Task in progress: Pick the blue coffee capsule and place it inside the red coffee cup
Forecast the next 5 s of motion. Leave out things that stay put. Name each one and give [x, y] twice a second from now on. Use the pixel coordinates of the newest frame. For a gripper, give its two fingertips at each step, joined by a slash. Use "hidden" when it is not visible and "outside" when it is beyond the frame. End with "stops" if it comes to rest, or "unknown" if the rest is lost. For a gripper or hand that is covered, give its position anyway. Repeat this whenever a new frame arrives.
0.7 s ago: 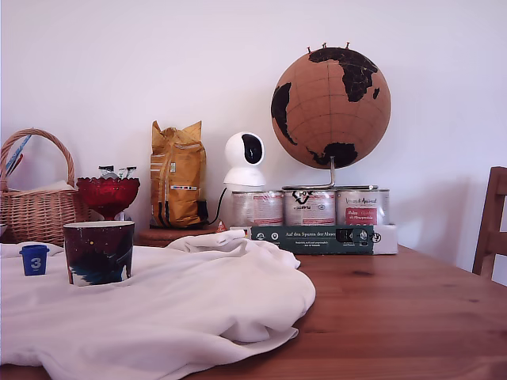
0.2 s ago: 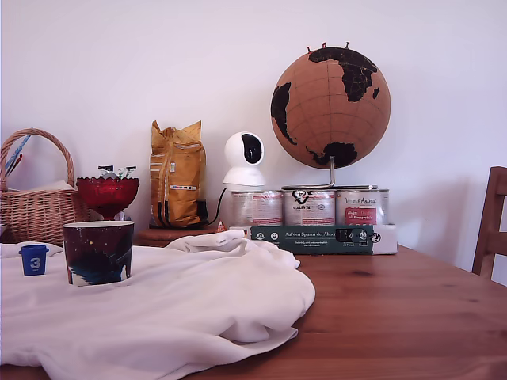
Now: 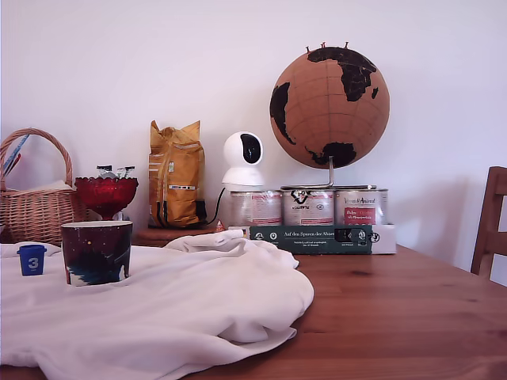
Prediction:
blue coffee capsule: [33, 260] [33, 260] [33, 260] [33, 260] [33, 260] [33, 260] [33, 260] [33, 260] [37, 249] [57, 213] [83, 178]
black robot gripper: outside outside outside [0, 184]/[16, 177] [2, 202]/[33, 194] [8, 233]/[52, 224] [12, 256]/[56, 248] [16, 262]/[51, 257] [25, 251]/[51, 247] [47, 215]/[71, 211] [72, 179]/[97, 174]

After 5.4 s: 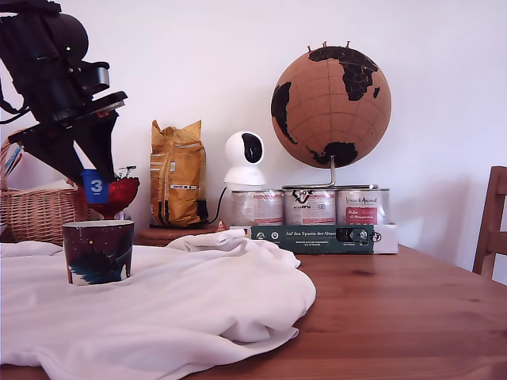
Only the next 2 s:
black robot gripper: [83, 186]/[110, 182] [80, 190]/[104, 186] [73, 174]/[91, 170] [46, 81]/[53, 78] [16, 17]/[23, 13]

